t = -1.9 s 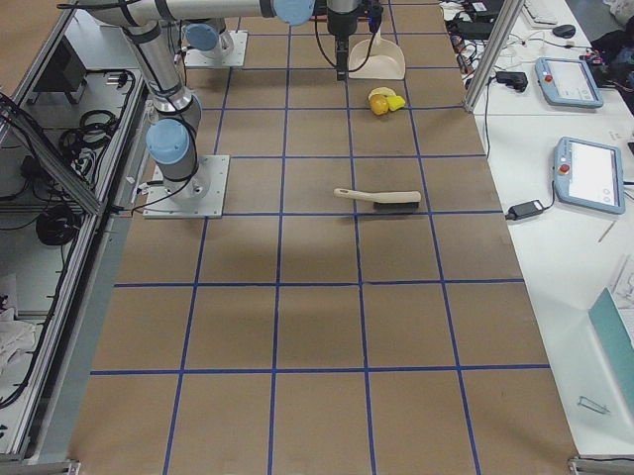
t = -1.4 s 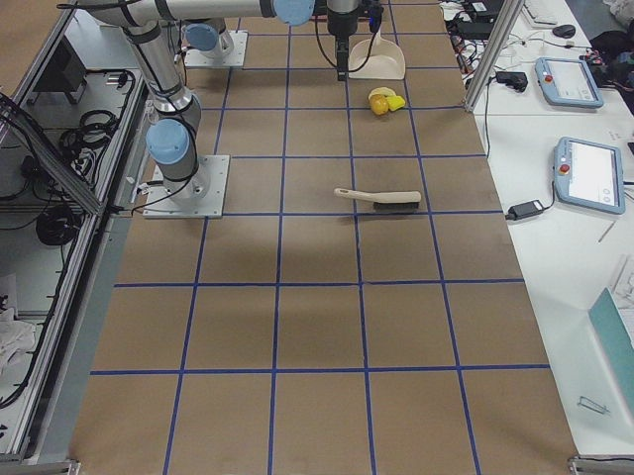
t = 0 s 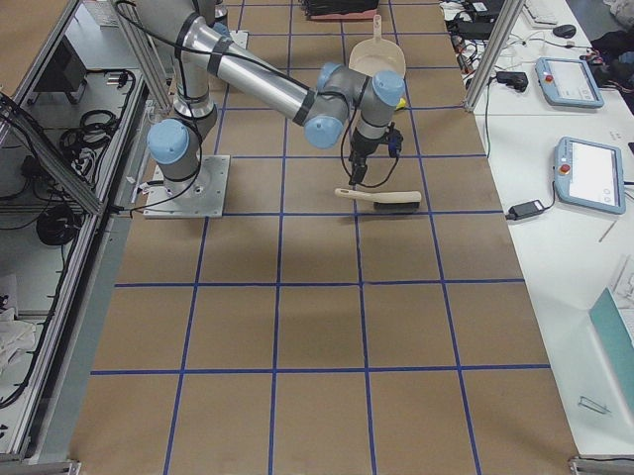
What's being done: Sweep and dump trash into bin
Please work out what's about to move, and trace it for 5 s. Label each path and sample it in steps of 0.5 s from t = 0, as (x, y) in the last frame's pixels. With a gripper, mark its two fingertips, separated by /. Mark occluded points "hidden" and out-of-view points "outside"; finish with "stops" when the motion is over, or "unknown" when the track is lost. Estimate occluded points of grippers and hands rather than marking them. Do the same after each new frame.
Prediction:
cream hand brush with black bristles: (381, 199) (381, 199) (381, 199) (382, 198) (383, 197) (386, 187) (388, 163) (385, 138) (383, 130) (380, 122) (377, 118)
robot's left gripper: outside (374, 5)/(356, 8) (387, 14)/(367, 16) (389, 23)/(369, 25) (386, 31)/(366, 32) (385, 35)/(366, 35) (385, 38)/(365, 38) (384, 45)/(365, 45) (383, 48)/(365, 48) (376, 50)/(369, 49) (374, 50)/(372, 50)
robot's right gripper: (351, 163)/(351, 185) (352, 181)/(353, 202) (347, 183)/(349, 205) (346, 186)/(347, 205) (346, 195)/(346, 201) (350, 182)/(351, 188) (353, 151)/(354, 156) (350, 133)/(351, 137) (349, 122)/(350, 125) (346, 116)/(346, 120) (343, 110)/(343, 114)

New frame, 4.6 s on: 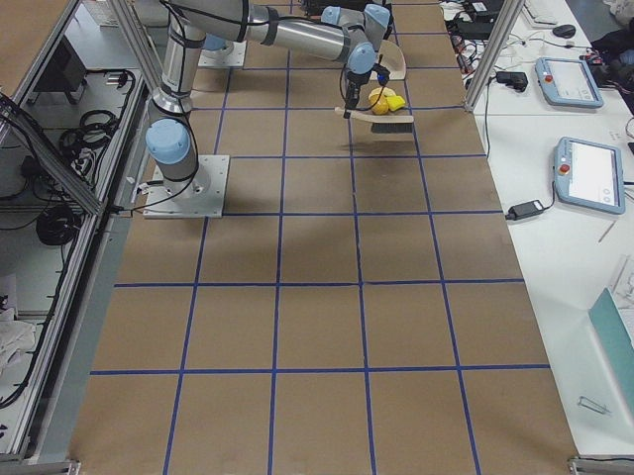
cream hand brush with black bristles: (379, 121) (377, 118) (374, 115) (374, 112) (374, 108) (374, 105) (373, 101) (372, 97) (371, 93) (371, 89) (371, 84)
yellow sponge: (396, 103) (396, 103) (396, 103) (396, 103) (395, 102) (394, 99) (393, 96) (393, 93) (392, 89) (391, 85) (389, 79)
orange-yellow toy potato: (378, 105) (378, 105) (378, 105) (378, 104) (378, 101) (376, 98) (375, 93) (375, 90) (374, 86) (374, 82) (374, 77)
pale yellow croissant: (381, 94) (381, 94) (381, 94) (381, 94) (381, 93) (381, 91) (381, 88) (381, 85) (381, 81) (381, 77) (381, 72)
robot's right gripper: (345, 115)/(346, 118) (343, 110)/(343, 113) (342, 109)/(342, 112) (342, 106)/(341, 109) (344, 101)/(343, 105) (343, 97)/(342, 101) (343, 94)/(342, 98) (343, 90)/(342, 94) (342, 85)/(341, 89) (341, 83)/(340, 87) (342, 79)/(341, 83)

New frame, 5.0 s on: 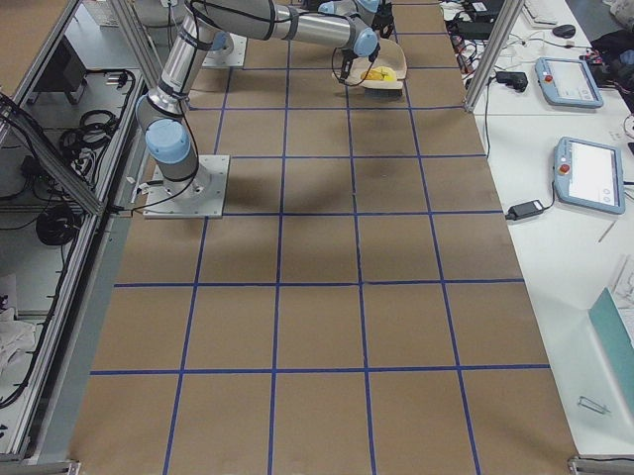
cream hand brush with black bristles: (371, 84) (371, 79) (370, 74) (369, 69) (367, 65) (366, 65) (366, 71) (367, 85) (371, 111) (375, 146) (380, 174)
beige dustpan: (378, 56) (378, 56) (378, 56) (377, 56) (377, 56) (377, 56) (377, 56) (379, 54) (380, 42) (379, 22) (376, 3)
yellow sponge: (389, 79) (388, 74) (387, 69) (386, 64) (385, 61) (383, 59) (383, 60) (385, 60) (386, 60) hidden (381, 8)
orange-yellow toy potato: (374, 77) (374, 72) (373, 68) (373, 63) (371, 60) (369, 59) (369, 60) (369, 60) (369, 60) hidden (363, 7)
pale yellow croissant: (381, 72) (381, 68) (380, 63) (379, 59) (378, 57) (376, 55) (376, 55) (379, 54) (380, 52) hidden (371, 1)
robot's left gripper: (375, 49)/(373, 49) (375, 49)/(373, 49) (375, 49)/(373, 49) (375, 49)/(373, 48) (375, 49)/(373, 49) (375, 49)/(373, 49) (375, 49)/(373, 49) (375, 48)/(373, 48) (377, 41)/(375, 41) (372, 17)/(370, 17) outside
robot's right gripper: (342, 79)/(341, 83) (341, 75)/(340, 79) (340, 70)/(339, 75) (338, 64)/(338, 69) (338, 56)/(337, 60) (337, 60)/(336, 65) (336, 67)/(336, 71) (338, 75)/(337, 80) (335, 103)/(334, 107) (340, 143)/(340, 148) (345, 176)/(345, 182)

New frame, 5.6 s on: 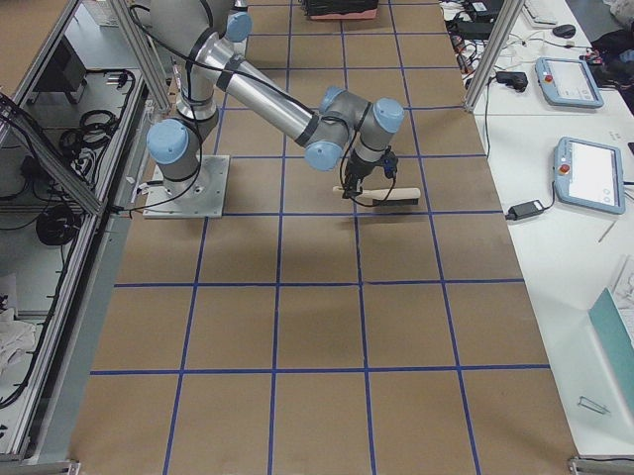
robot's right gripper: (344, 191)/(345, 197) (343, 194)/(344, 200) (343, 195)/(343, 201) (343, 196)/(343, 202) (343, 193)/(344, 205) (343, 191)/(344, 204) (354, 173)/(355, 189) (359, 126)/(360, 148) (354, 73)/(352, 93) (348, 55)/(344, 74) (347, 52)/(342, 72)

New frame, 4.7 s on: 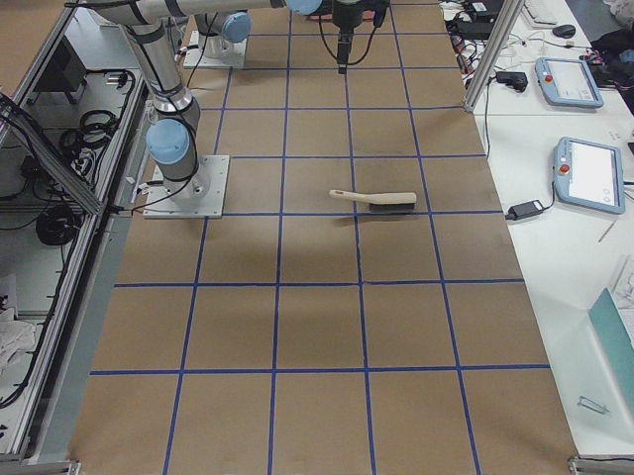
beige dustpan: hidden hidden hidden hidden (371, 4) (376, 23) (380, 42) (381, 52) (380, 55) stops
robot's left gripper: outside outside outside outside outside (378, 24)/(376, 24) (383, 38)/(381, 37) (382, 43)/(380, 42) (381, 45)/(379, 45) (385, 44)/(374, 43) (392, 26)/(372, 25)

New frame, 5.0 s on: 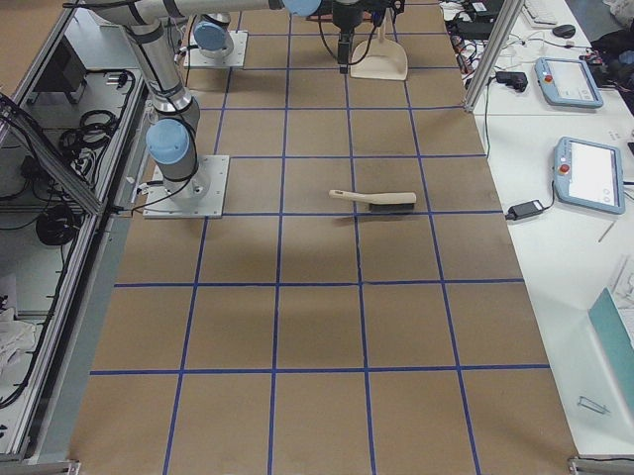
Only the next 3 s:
robot's left gripper: (392, 25)/(372, 24) (391, 1)/(371, 4) outside outside outside outside outside

